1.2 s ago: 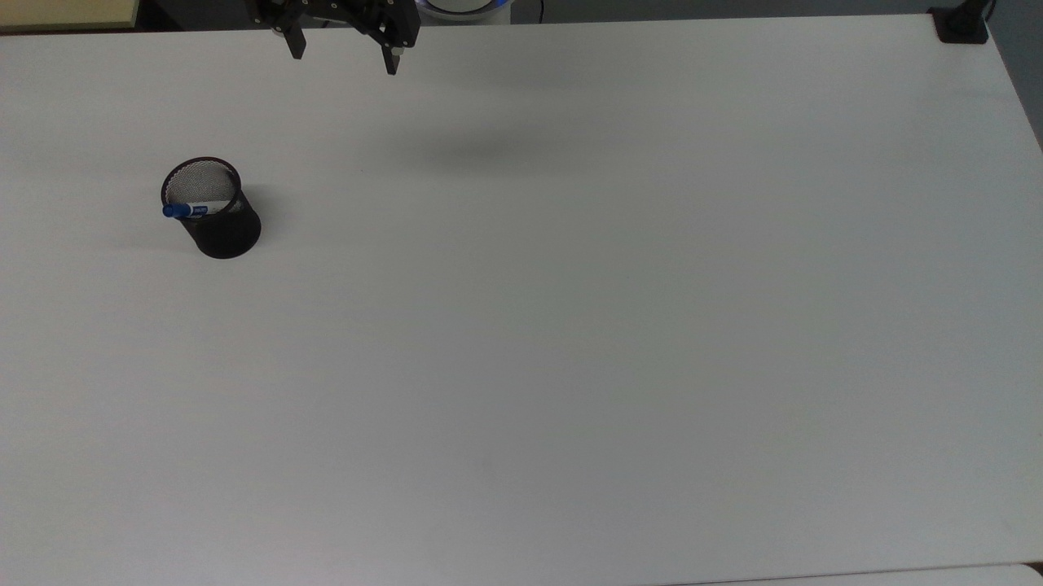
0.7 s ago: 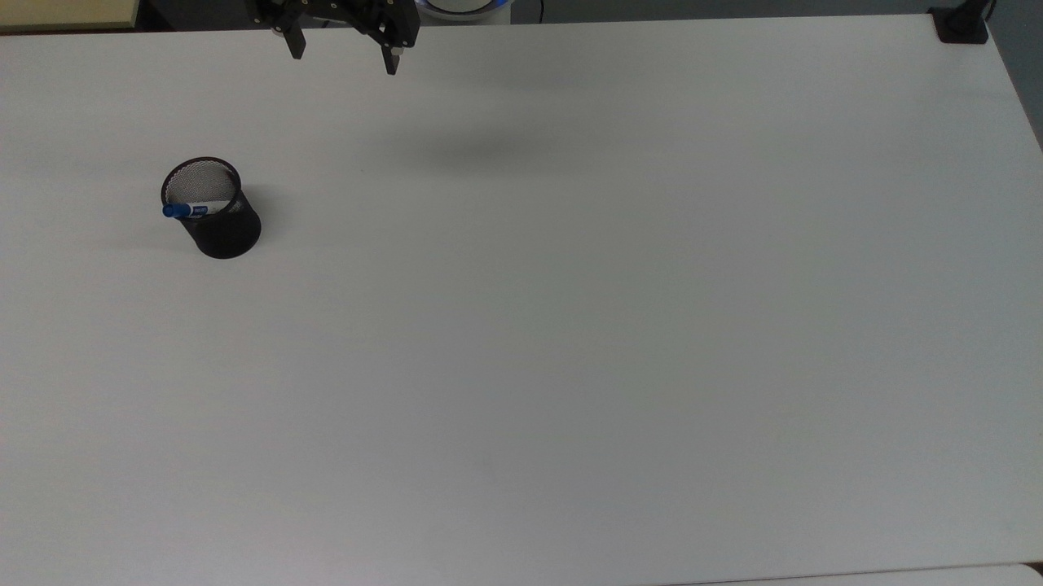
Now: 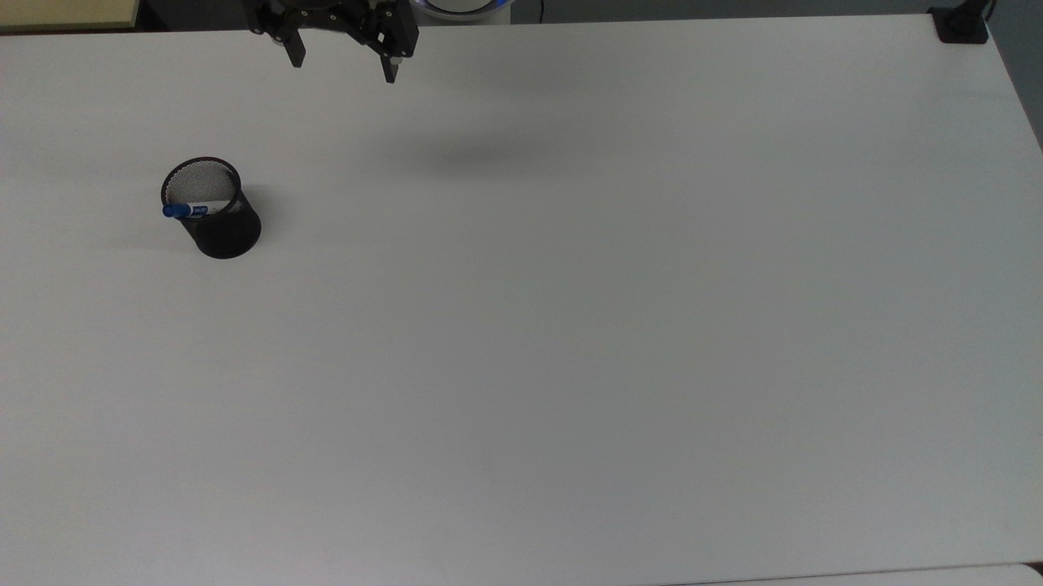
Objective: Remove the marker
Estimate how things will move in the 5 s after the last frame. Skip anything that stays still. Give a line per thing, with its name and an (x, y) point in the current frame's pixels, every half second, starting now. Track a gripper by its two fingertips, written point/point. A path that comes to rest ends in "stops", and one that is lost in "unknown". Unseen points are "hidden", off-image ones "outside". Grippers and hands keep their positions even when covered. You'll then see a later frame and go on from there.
blue and white marker: (202, 208) (202, 208) (202, 208) (202, 208) (202, 208) (196, 208) (179, 205) (186, 187) (273, 164) (393, 195) (410, 199)
gripper: (303, 61)/(388, 74) (241, 90)/(323, 104) (168, 103)/(247, 120) (138, 166)/(204, 185) (156, 200)/(198, 211) (165, 207)/(187, 213) (148, 207)/(161, 211) (82, 156)/(97, 160) (245, 161)/(260, 162) (370, 200)/(384, 199) (394, 218)/(410, 217)

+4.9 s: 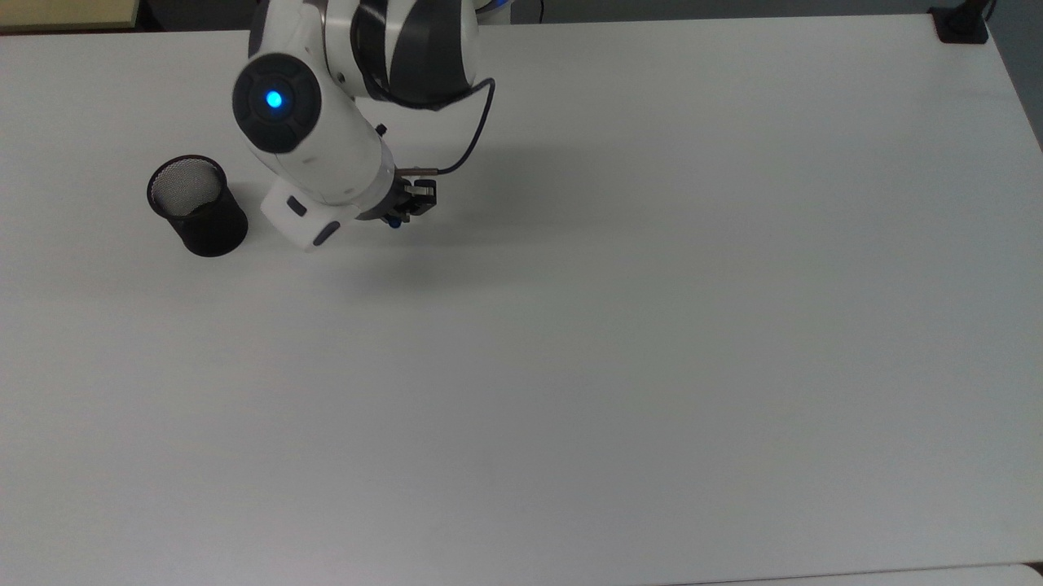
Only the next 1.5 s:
gripper: (391, 215)/(406, 214) (383, 226)/(425, 224) (325, 181)/(405, 191) (294, 98)/(380, 112)

